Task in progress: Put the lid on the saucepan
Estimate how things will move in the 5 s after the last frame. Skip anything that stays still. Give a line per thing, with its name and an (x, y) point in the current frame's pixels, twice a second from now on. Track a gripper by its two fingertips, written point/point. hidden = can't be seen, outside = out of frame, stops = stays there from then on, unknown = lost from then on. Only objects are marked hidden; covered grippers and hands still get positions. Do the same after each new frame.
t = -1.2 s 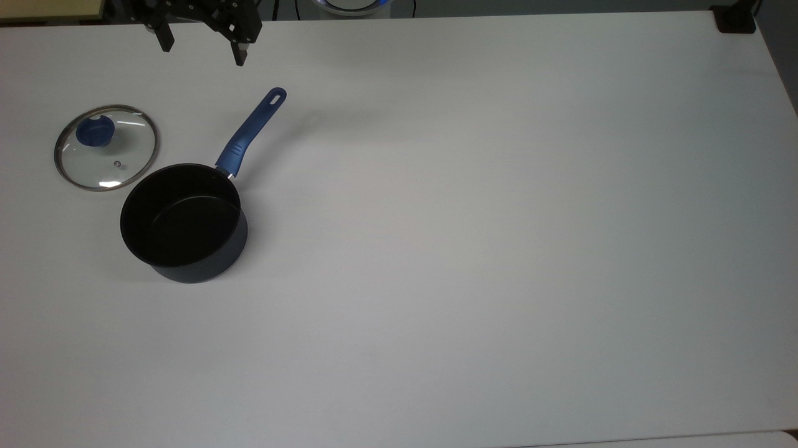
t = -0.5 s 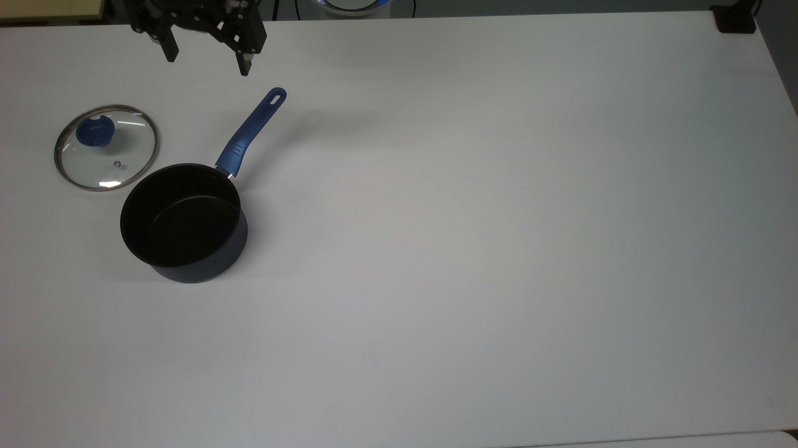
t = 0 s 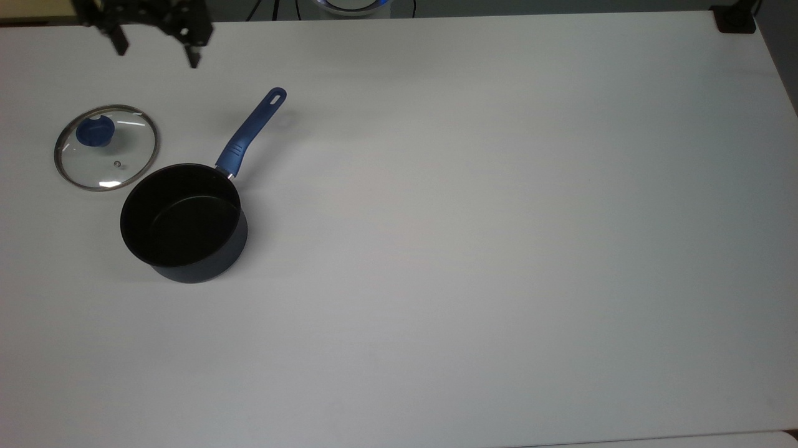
glass lid with blue knob: (106, 147) (106, 147) (106, 147) (104, 146) (99, 142) (74, 143) (151, 194) (180, 213) stops
robot gripper: (122, 55)/(194, 67) (77, 107)/(139, 117) (63, 129)/(121, 132) (65, 137)/(117, 139) (68, 138)/(107, 138) (41, 138)/(85, 139) (121, 189)/(165, 182) (152, 208)/(195, 198) (147, 211)/(202, 200) (140, 196)/(219, 189) (153, 154)/(229, 165)

